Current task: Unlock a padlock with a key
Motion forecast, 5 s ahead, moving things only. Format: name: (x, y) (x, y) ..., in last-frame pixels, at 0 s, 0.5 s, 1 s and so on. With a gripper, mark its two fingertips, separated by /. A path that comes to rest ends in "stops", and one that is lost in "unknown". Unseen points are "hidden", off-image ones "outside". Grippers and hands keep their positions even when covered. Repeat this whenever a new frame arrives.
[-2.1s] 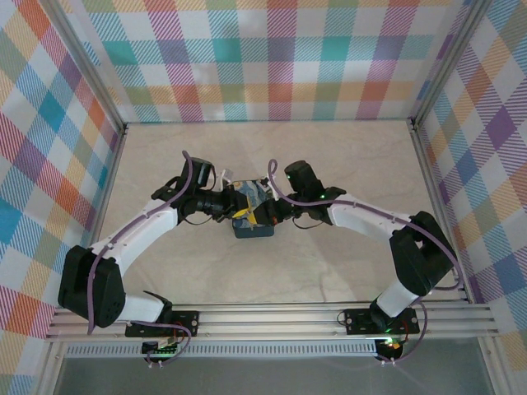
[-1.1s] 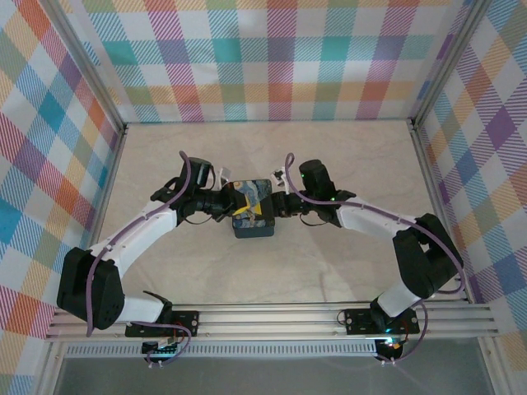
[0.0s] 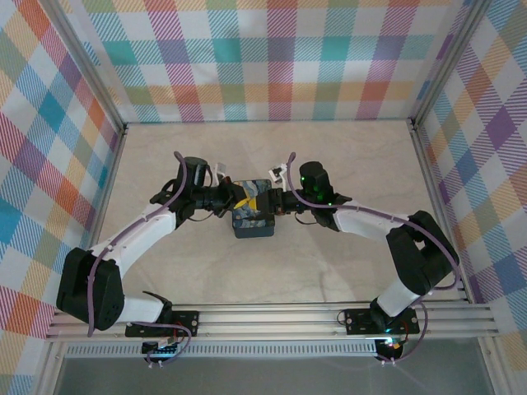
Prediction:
blue painted box: (253, 208) (253, 208) (253, 208) (253, 208) (253, 208) (253, 208) (253, 208) (253, 207) (253, 200) (246, 189) (244, 185)
small black padlock: hidden hidden hidden hidden hidden hidden hidden (279, 208) (278, 206) (264, 204) hidden
small silver keys on a ring: (249, 204) (248, 202) (248, 201) (246, 199) (245, 198) (245, 198) (264, 199) (283, 200) (286, 206) (290, 209) (294, 209)
robot's left gripper: (248, 195)/(248, 195) (247, 193)/(248, 193) (247, 193)/(247, 193) (246, 192)/(246, 192) (245, 190)/(246, 190) (237, 198)/(245, 190) (227, 215)/(240, 208) (236, 230)/(253, 223) (237, 223)/(253, 214) (214, 198)/(227, 189) (228, 204)/(248, 197)
robot's right gripper: (248, 201)/(252, 201) (247, 203)/(250, 204) (246, 201)/(248, 202) (247, 201)/(247, 201) (245, 198)/(245, 198) (245, 198)/(245, 198) (276, 196)/(276, 196) (285, 196)/(285, 196) (289, 201)/(289, 201) (292, 203)/(292, 203) (295, 205)/(295, 205)

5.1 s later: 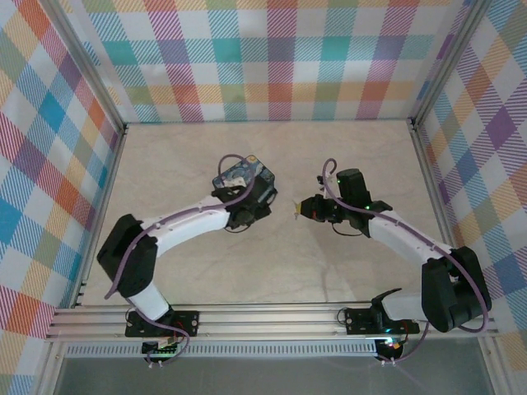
blue painted box: (244, 185) (244, 185) (244, 185) (244, 185) (244, 186) (244, 187) (237, 194) (231, 199) (226, 203) (223, 204) (221, 203)
small black padlock: hidden hidden hidden hidden hidden (255, 207) (245, 212) (235, 213) (232, 215) (229, 215) (227, 214)
small silver keys on a ring: (296, 209) (301, 209) (306, 209) (312, 209) (297, 221) (282, 233) (266, 233) (251, 228) (247, 226) stops
robot's left gripper: (238, 213)/(260, 206) (253, 208)/(272, 198) (253, 204)/(268, 195) (253, 204)/(261, 200) (254, 203)/(262, 200) (255, 205)/(262, 201) (247, 211)/(254, 206) (237, 212)/(243, 206) (234, 216)/(240, 210) (234, 217)/(240, 211) (231, 214)/(236, 208)
robot's right gripper: (299, 205)/(299, 205) (316, 204)/(316, 204) (318, 205)/(318, 205) (316, 207)/(316, 207) (309, 215)/(309, 215) (284, 230)/(284, 230) (269, 226)/(269, 226) (251, 226)/(251, 226) (248, 224)/(248, 223) stops

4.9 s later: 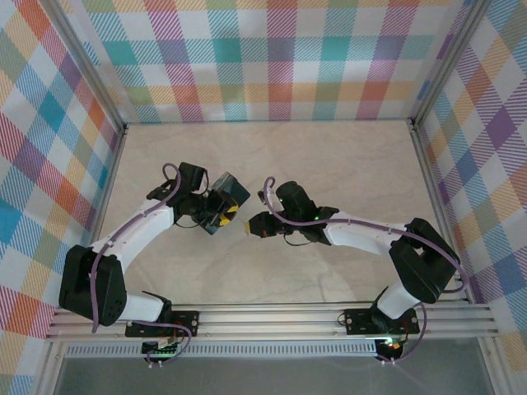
small silver keys on a ring: (245, 225) (241, 225) (239, 225) (239, 224) (239, 225) (239, 227) (239, 228) (237, 227) (236, 226) stops
robot's right gripper: (246, 223)/(246, 223) (241, 223)/(241, 223) (239, 222)/(239, 222) (240, 221)/(240, 221) (237, 216)/(237, 216) (243, 226)/(243, 226) (239, 225)/(239, 225) (237, 224)/(237, 224) stops

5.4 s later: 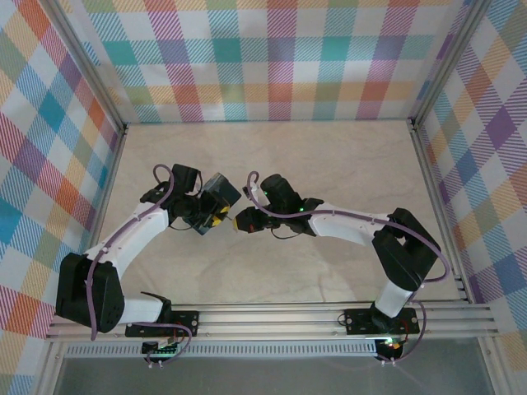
robot's right gripper: (233, 220)/(233, 220) (233, 220)/(233, 220) (234, 222)/(235, 222) (235, 222)/(235, 222) (237, 221)/(237, 221) (236, 221)/(236, 221) (236, 218)/(236, 218) (234, 216)/(234, 216) (228, 214)/(228, 214) (240, 215)/(247, 213) (231, 218)/(237, 213)

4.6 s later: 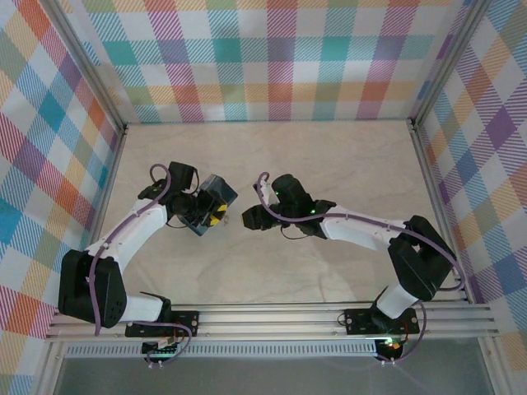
robot's right gripper: (240, 215)/(247, 213) (231, 218)/(237, 213) (226, 218)/(231, 215) (226, 216)/(226, 216) (225, 216)/(228, 215) (249, 222)/(254, 212) (237, 217)/(239, 207) (235, 219)/(236, 212) (234, 215)/(235, 209) (232, 216)/(233, 210) (231, 215)/(231, 211)

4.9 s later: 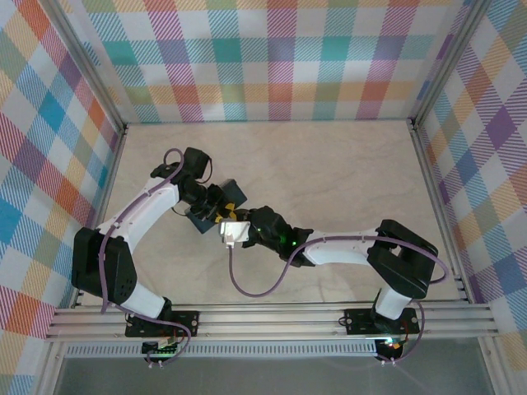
blue painted box: (216, 207) (216, 204) (216, 206) (216, 206) (216, 207) (219, 210) (224, 211) stops
small black padlock: (222, 211) (223, 210) (224, 211) (224, 211) (227, 209) (228, 207) (229, 206) (230, 206) hidden hidden (236, 206)
small silver keys on a ring: (230, 217) hidden (230, 218) (230, 217) hidden hidden hidden hidden hidden hidden (247, 218)
robot's left gripper: (225, 216)/(231, 209) (226, 214)/(232, 208) (226, 216)/(232, 210) (227, 216)/(232, 209) (223, 216)/(233, 205) (190, 207)/(206, 194) (184, 214)/(202, 204) (193, 217)/(210, 207) stops
robot's right gripper: (231, 215)/(231, 211) (231, 213)/(232, 211) (234, 208)/(242, 200) (227, 213)/(237, 208) (227, 208)/(229, 207) (233, 208)/(235, 207) (239, 203)/(240, 202) (240, 199)/(242, 196) (240, 208)/(243, 198) (237, 213)/(246, 196) (241, 201)/(258, 190)

